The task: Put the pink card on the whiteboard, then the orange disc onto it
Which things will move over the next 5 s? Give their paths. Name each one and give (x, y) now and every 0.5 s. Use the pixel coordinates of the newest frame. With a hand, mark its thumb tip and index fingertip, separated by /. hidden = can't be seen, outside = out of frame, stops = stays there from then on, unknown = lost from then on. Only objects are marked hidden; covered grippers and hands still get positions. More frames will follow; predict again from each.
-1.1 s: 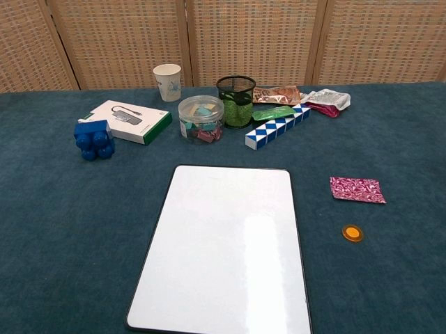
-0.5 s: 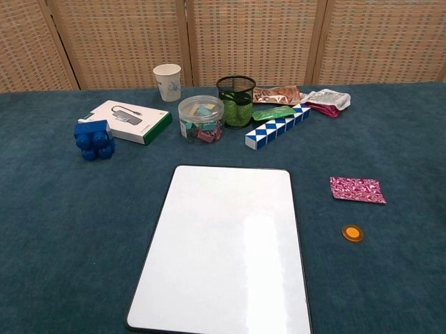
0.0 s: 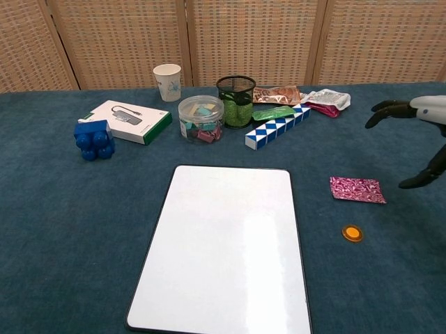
pink patterned card: (357, 190) (357, 190) (358, 191) (358, 196) (324, 190) (256, 206) (222, 236) stops
five-fingered robot hand: (400, 186)/(367, 127) (369, 203)/(345, 159) (358, 211)/(341, 172) (352, 210)/(346, 182) (319, 206)/(313, 177) (253, 219)/(251, 181) (250, 226)/(263, 172) (327, 228)/(308, 189) (356, 249)/(333, 217) (358, 248)/(340, 221) (362, 247)/(346, 224)

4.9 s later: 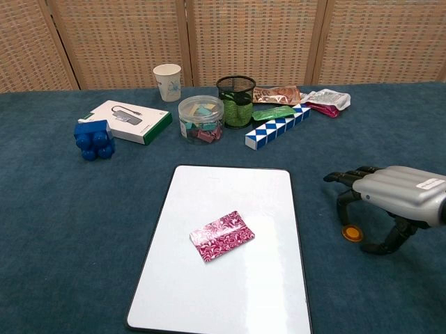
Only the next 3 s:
orange disc: (353, 233) (353, 233) (346, 230) (305, 212) (244, 207) (218, 228) (224, 244)
five-fingered robot hand: (362, 248)/(346, 224) (362, 246)/(347, 224) (353, 242)/(343, 221) (312, 223)/(305, 204) (249, 218)/(245, 200) (221, 237)/(213, 209) (226, 249)/(208, 205)

